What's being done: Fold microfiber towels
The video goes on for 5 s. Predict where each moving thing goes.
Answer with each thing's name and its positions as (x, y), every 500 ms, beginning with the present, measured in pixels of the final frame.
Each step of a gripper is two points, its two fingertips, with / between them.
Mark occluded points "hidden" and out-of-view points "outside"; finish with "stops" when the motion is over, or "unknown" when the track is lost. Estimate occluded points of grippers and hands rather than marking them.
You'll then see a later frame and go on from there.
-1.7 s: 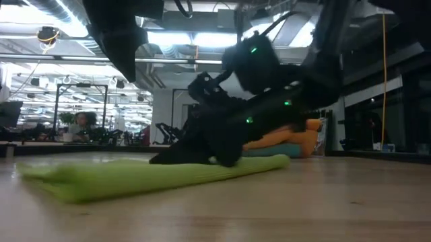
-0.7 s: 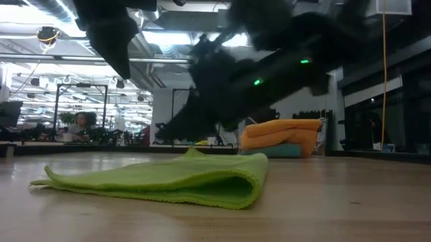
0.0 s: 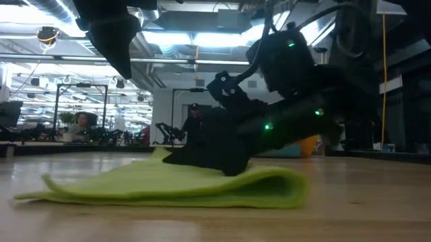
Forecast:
green microfiber towel: (176, 183) (177, 174) (178, 171) (178, 171) (177, 171) (174, 170) (175, 165) (189, 145) (207, 108) (210, 118) (213, 147)
robot's left gripper: (123, 72)/(128, 78) (125, 73)/(130, 78) (146, 70)/(151, 72) (163, 70)/(161, 61) (141, 160)/(123, 171) (122, 182)/(94, 198) (117, 192)/(105, 202) (130, 161)/(130, 161) (145, 71)/(145, 71) (168, 63)/(168, 63) (177, 117)/(177, 117)
robot's right gripper: (167, 176)/(172, 175) (154, 129)/(157, 129) (198, 92)/(197, 95) (245, 94)/(239, 100) (252, 148)/(233, 149) (245, 213)/(228, 197) (240, 210)/(234, 204) (232, 155)/(232, 154) (268, 60)/(267, 60) (256, 75)/(256, 75) (243, 125)/(243, 125)

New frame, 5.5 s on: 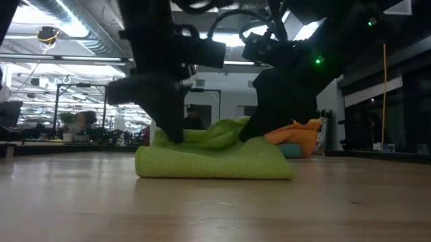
green microfiber towel: (214, 155) (214, 159) (214, 161) (214, 161) (214, 162) (214, 163) (213, 163) (209, 160) (217, 138) (243, 87) (269, 66)
robot's left gripper: (178, 137)/(178, 138) (192, 126)/(191, 136) (141, 88)/(137, 96) (122, 78)/(116, 87) (110, 73)/(104, 82) (111, 74)/(105, 83) (112, 75)/(107, 83) (116, 76)/(111, 84) (117, 77)/(112, 85) (118, 77)/(113, 85) (122, 78)/(118, 86)
robot's right gripper: (239, 144)/(240, 143) (235, 137)/(242, 131) (229, 127)/(235, 126) (194, 155)/(203, 153) (188, 104)/(197, 107) (230, 99)/(219, 109) (216, 172)/(212, 160) (214, 195)/(215, 186) (215, 174)/(215, 173) (239, 89)/(239, 89) (266, 50)/(266, 50)

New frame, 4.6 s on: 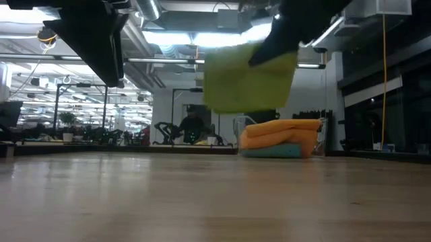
green microfiber towel: (249, 77) (274, 63) (274, 78) (270, 107) (272, 116) (275, 119) (276, 120) (278, 123) (278, 123) (279, 125) (282, 131)
robot's left gripper: (119, 77)/(114, 85) (122, 78)/(118, 86) (128, 81)/(125, 88) (135, 84)/(133, 91) (135, 83)/(133, 91) (135, 84)/(133, 91) (137, 84)/(136, 91) (138, 84)/(136, 91) (143, 86)/(144, 92) (153, 87)/(154, 92) (152, 87)/(152, 93)
robot's right gripper: (245, 76)/(245, 75) (271, 50)/(271, 50) (273, 69)/(273, 68) (265, 99)/(265, 99) (270, 119)/(270, 117) (276, 108)/(275, 106) (268, 124)/(271, 124) (270, 109)/(274, 109) (277, 48)/(278, 59) (278, 111)/(285, 116) (279, 143)/(288, 146)

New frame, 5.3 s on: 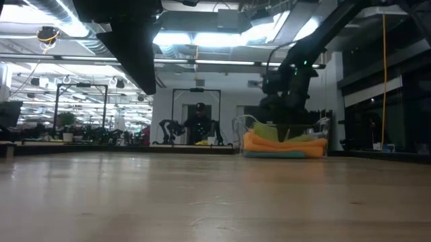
robot's left gripper: (152, 86)/(152, 92) (152, 86)/(152, 92) (157, 4)/(161, 2) (113, 17)/(118, 11) (120, 44)/(121, 37) (122, 71)/(122, 65) stops
robot's right gripper: (277, 146)/(286, 149) (291, 102)/(298, 106) (304, 33)/(307, 41) (321, 40)/(321, 49) (328, 46)/(327, 54) (329, 52)/(329, 59) (320, 64)/(320, 71) (322, 86)/(320, 92) (322, 90)/(321, 96) stops

